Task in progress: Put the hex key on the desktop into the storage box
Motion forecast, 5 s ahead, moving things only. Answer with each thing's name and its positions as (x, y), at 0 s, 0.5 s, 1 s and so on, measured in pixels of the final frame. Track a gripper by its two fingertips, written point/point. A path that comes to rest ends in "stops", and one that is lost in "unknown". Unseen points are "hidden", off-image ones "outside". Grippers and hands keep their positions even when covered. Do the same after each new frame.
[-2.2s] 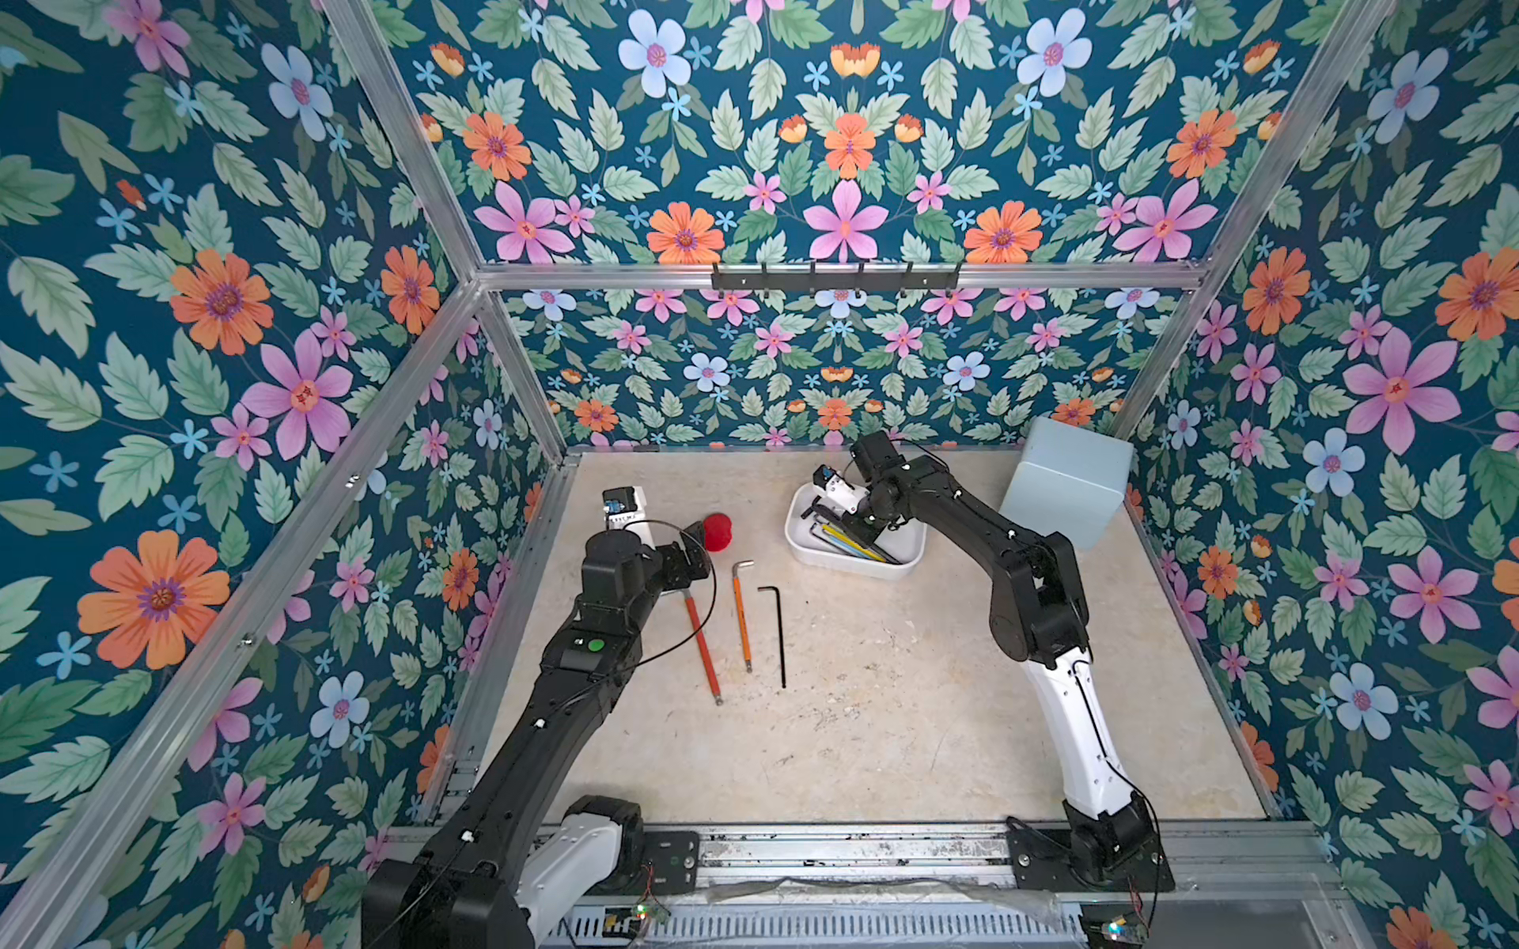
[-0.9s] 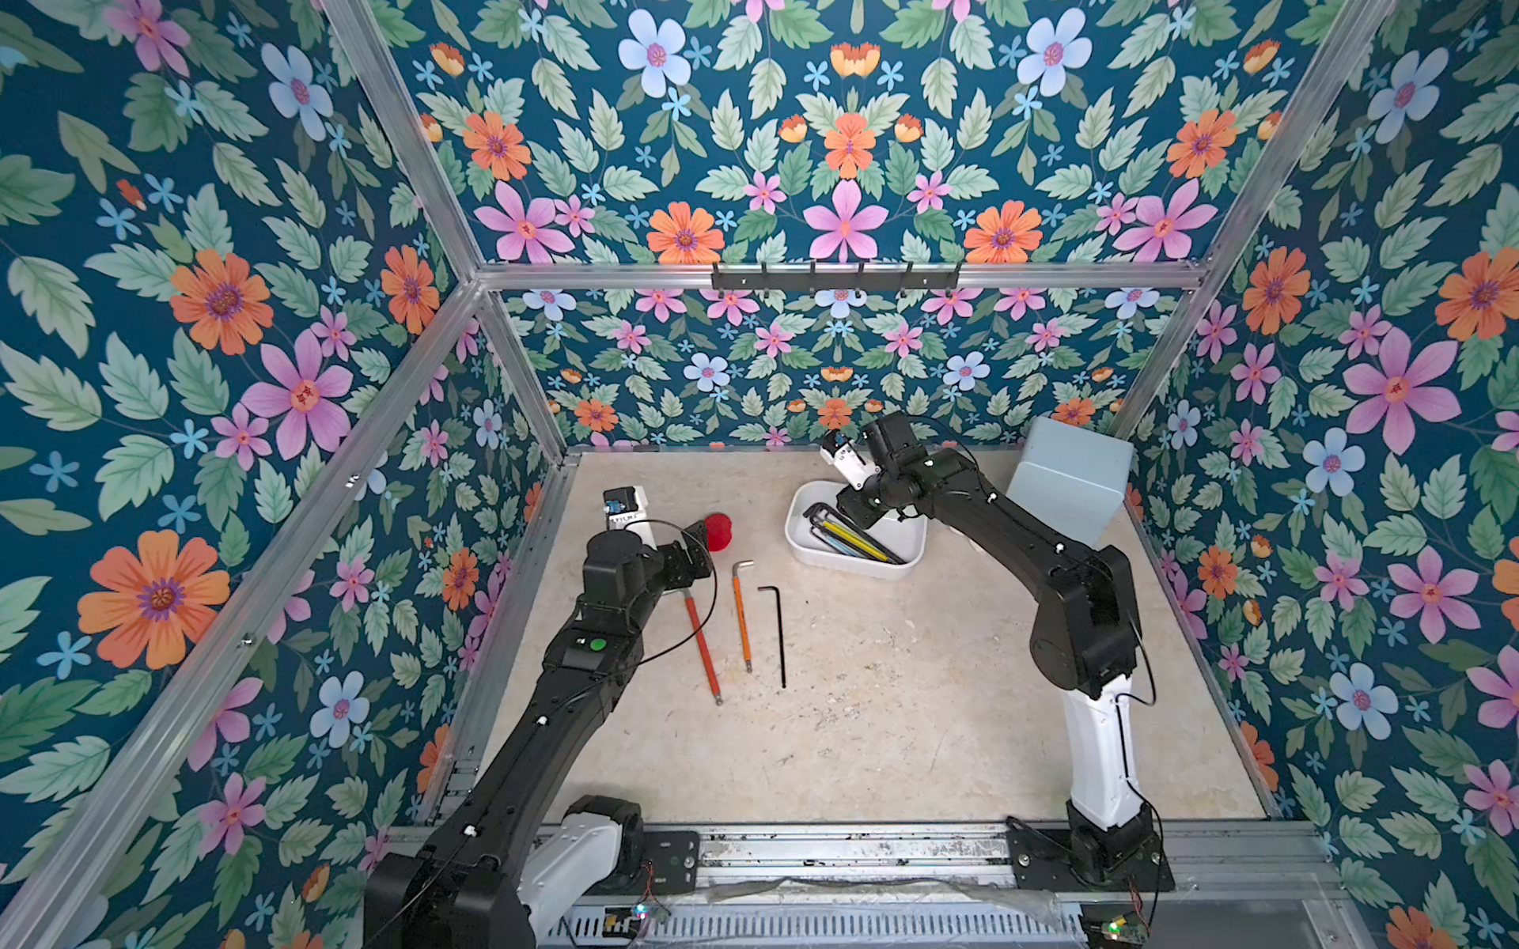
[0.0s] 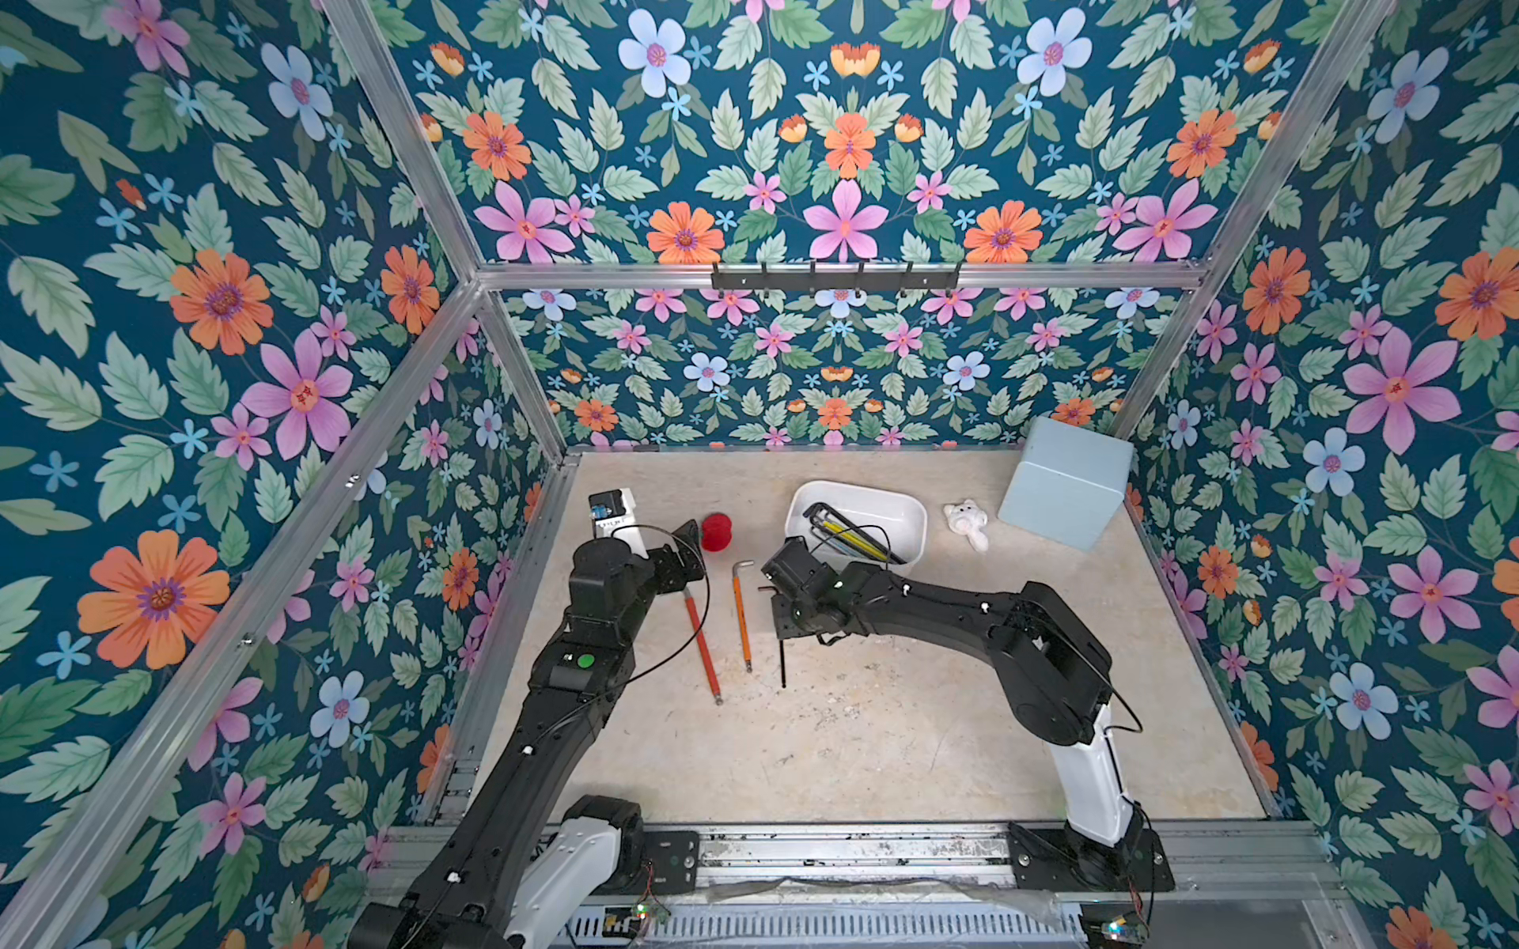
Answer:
black hex key: (776, 633) (776, 633) (776, 633) (776, 633) (778, 635) (793, 629) (842, 555) (854, 509) (855, 518) stops
right gripper: (771, 605)/(781, 633) (762, 617)/(783, 638) (762, 623)/(785, 638) (768, 631)/(781, 638) (771, 631)/(783, 638) (781, 626)/(793, 638) (841, 557)/(853, 572) (863, 511)/(875, 525) (858, 518)/(869, 530) (861, 523)/(873, 536) (851, 514)/(870, 536)

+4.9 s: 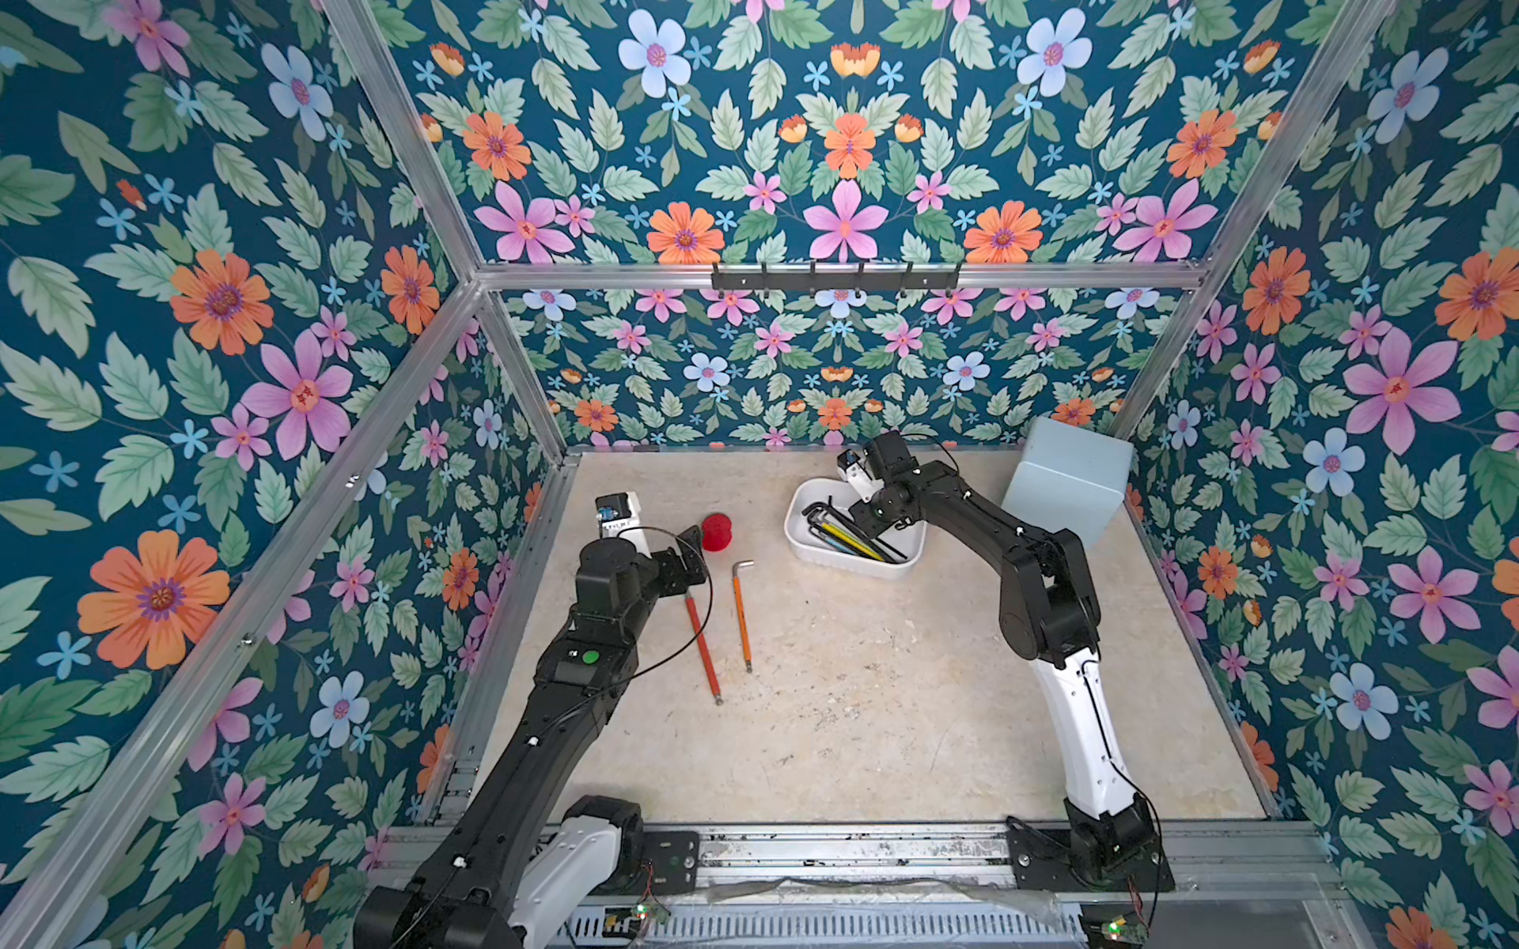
orange hex key: (741, 614) (741, 614) (741, 614) (741, 614) (741, 614) (741, 614) (743, 617) (759, 633) (799, 584) (841, 529) (850, 517)
right gripper: (854, 515)/(873, 536) (831, 505)/(850, 531) (802, 565)/(819, 598) (744, 594)/(757, 627) (727, 607)/(749, 632) (733, 622)/(748, 631) (738, 624)/(752, 631) (752, 638)/(767, 648) (806, 603)/(820, 616) (859, 556)/(872, 570) (869, 533)/(881, 548)

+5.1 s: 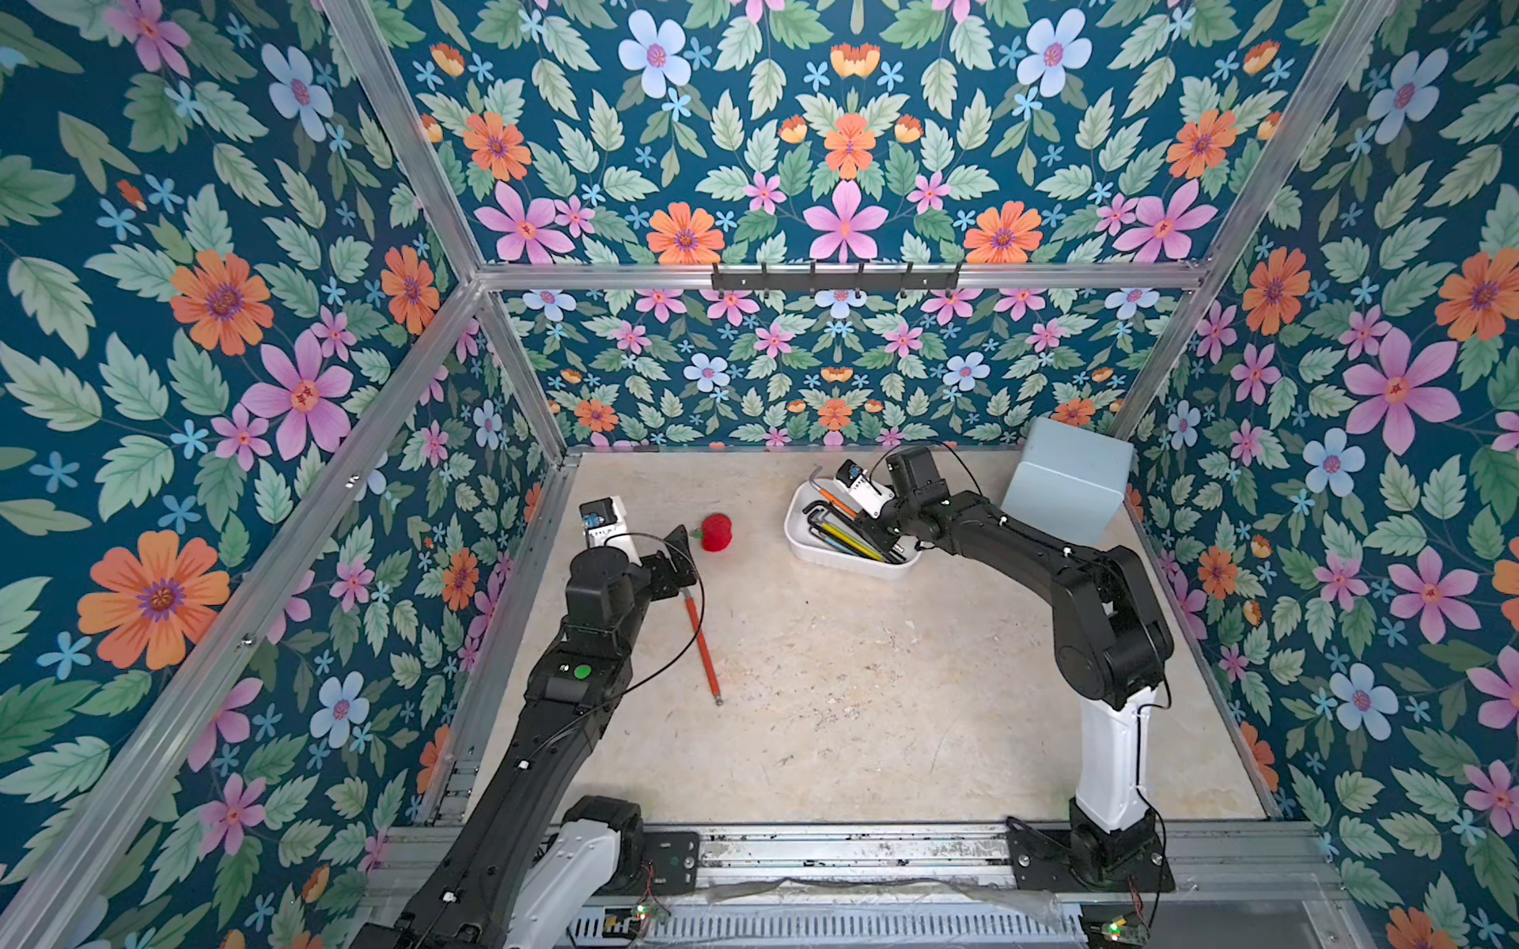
red hex key: (700, 638) (700, 638) (700, 638) (700, 638) (700, 638) (700, 638) (700, 638) (701, 639) (705, 643) (752, 657) (802, 577)
right gripper: (871, 529)/(883, 543) (866, 541)/(878, 553) (859, 539)/(876, 555) (857, 517)/(876, 543) (783, 579)/(808, 612) (721, 630)/(746, 666) (696, 645)/(718, 674) (693, 656)/(715, 673) (703, 660)/(717, 669) (755, 667)/(769, 679) (814, 588)/(828, 603)

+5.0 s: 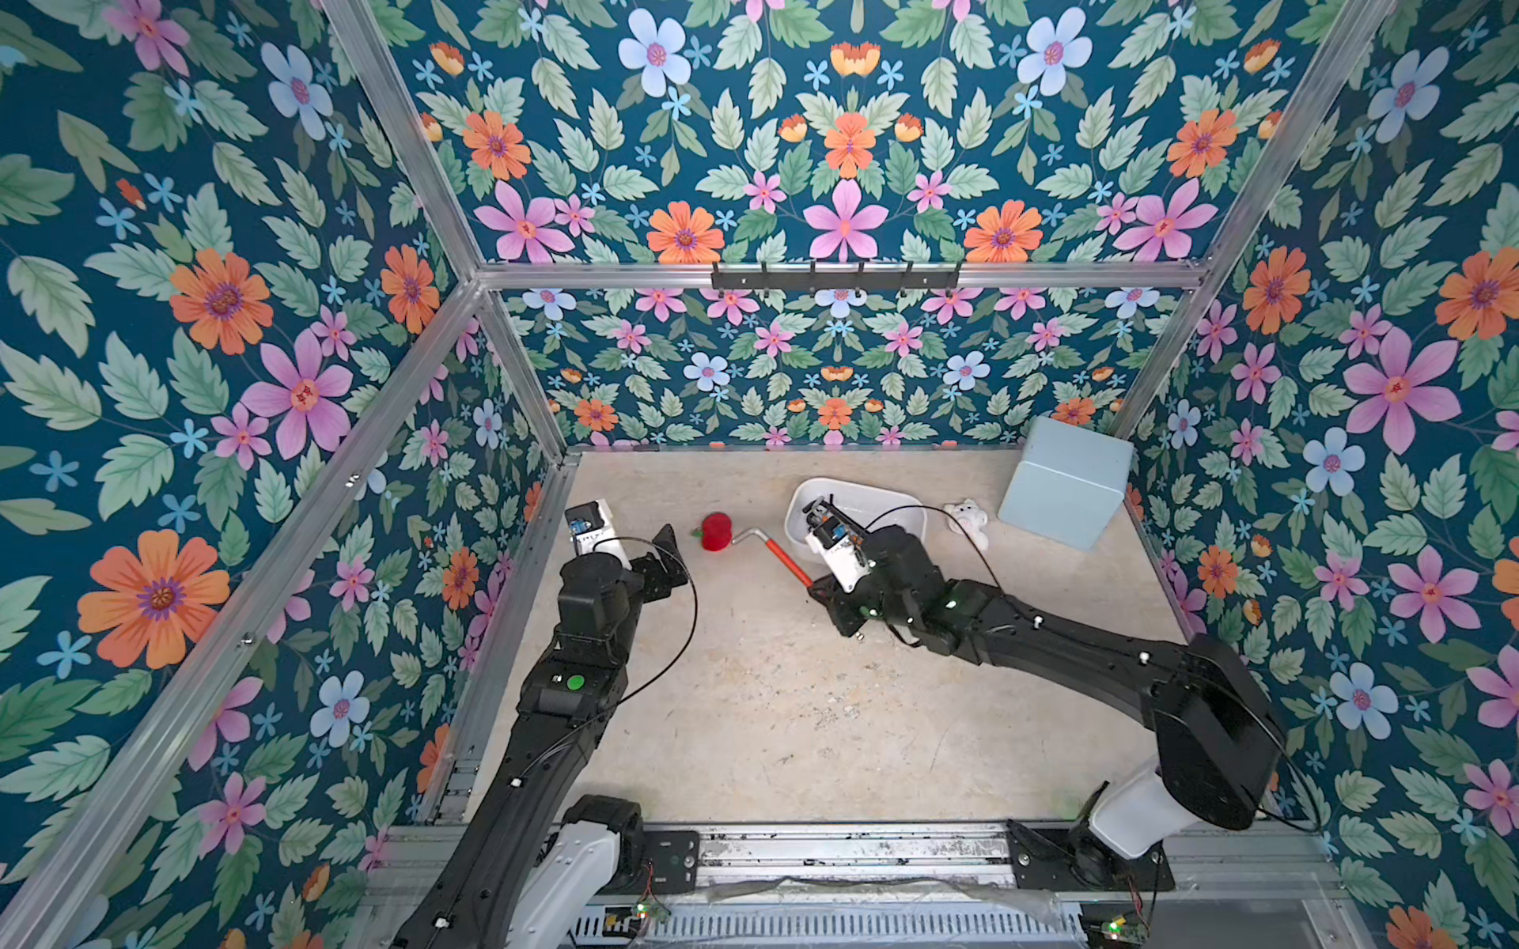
red hex key: (802, 577) (829, 544) (850, 520) (858, 525) stops
left gripper: (612, 531)/(667, 522) (613, 532)/(668, 524) (615, 534)/(669, 526) (615, 534)/(669, 527) (615, 534)/(669, 527) (615, 534)/(670, 526) (602, 544)/(671, 528) (574, 574)/(665, 547) (566, 594)/(653, 568) stops
right gripper: (814, 588)/(828, 603) (845, 556)/(858, 570) (871, 532)/(883, 546) (875, 536)/(887, 548) (871, 536)/(886, 551) (863, 523)/(886, 547) (881, 509)/(904, 545) (967, 527)/(972, 575) (1046, 558)/(1028, 601) (1060, 565)/(1039, 604) (1053, 569)/(1033, 611)

